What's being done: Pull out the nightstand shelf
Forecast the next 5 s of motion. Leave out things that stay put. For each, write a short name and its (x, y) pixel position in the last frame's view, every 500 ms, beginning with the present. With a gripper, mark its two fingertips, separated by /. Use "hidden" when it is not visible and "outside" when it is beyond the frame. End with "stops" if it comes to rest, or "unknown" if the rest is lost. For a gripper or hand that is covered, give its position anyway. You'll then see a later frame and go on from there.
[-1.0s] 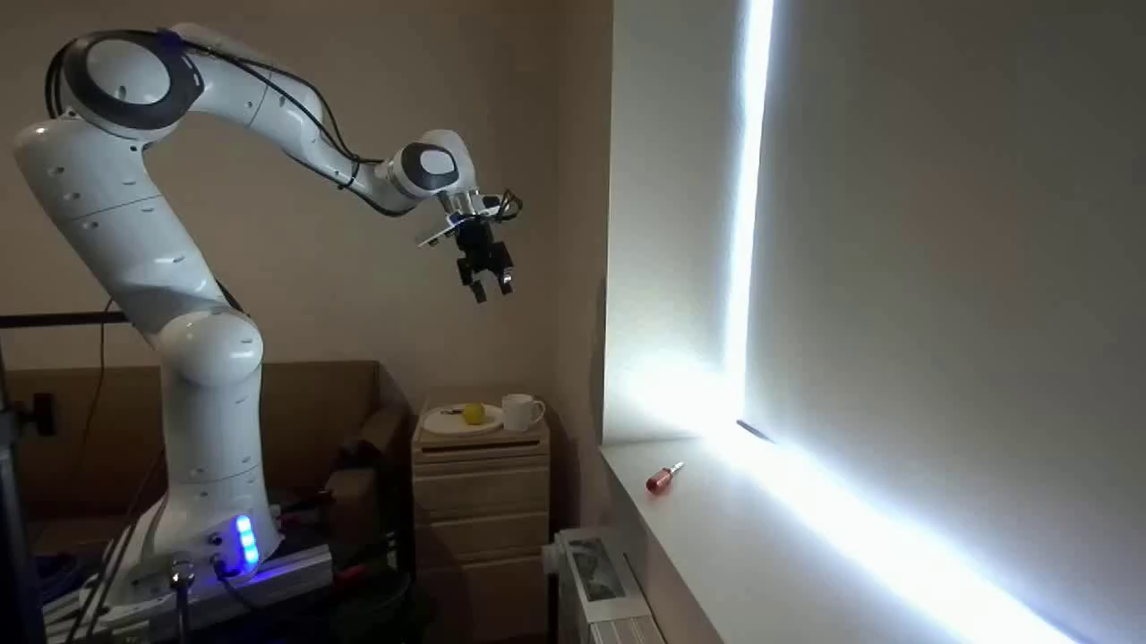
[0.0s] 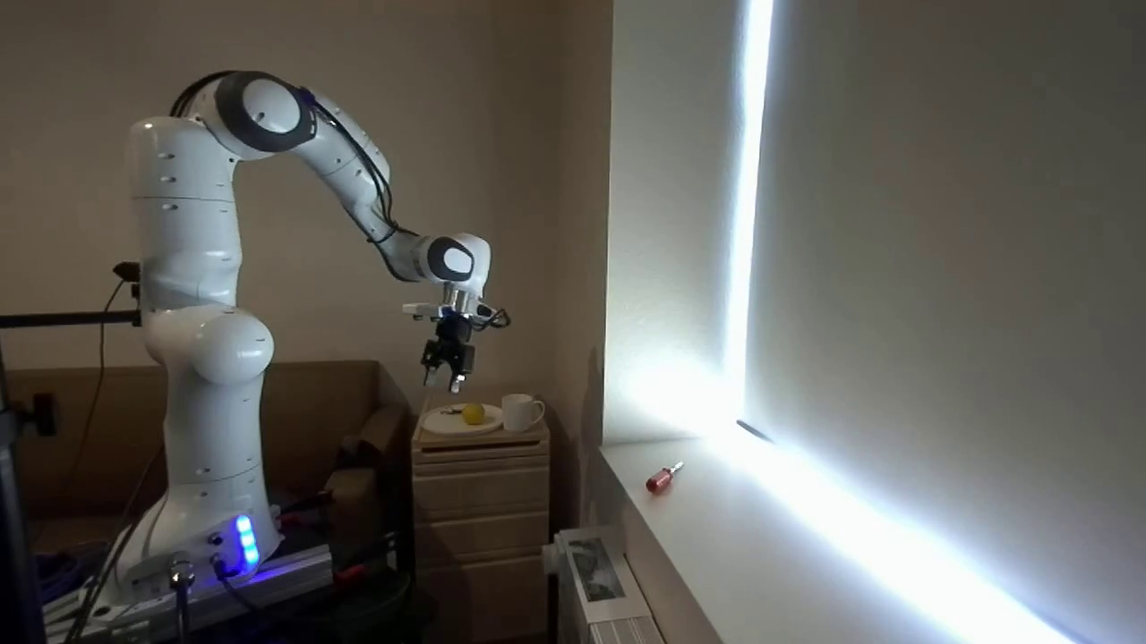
black two-finger gripper: (426, 385)/(453, 392) (428, 391)/(451, 398) (440, 420)/(453, 429) (453, 449)/(457, 460) (462, 450)/(467, 460) (473, 456)/(478, 465) (478, 461)/(483, 470) (478, 467)/(483, 474) stops

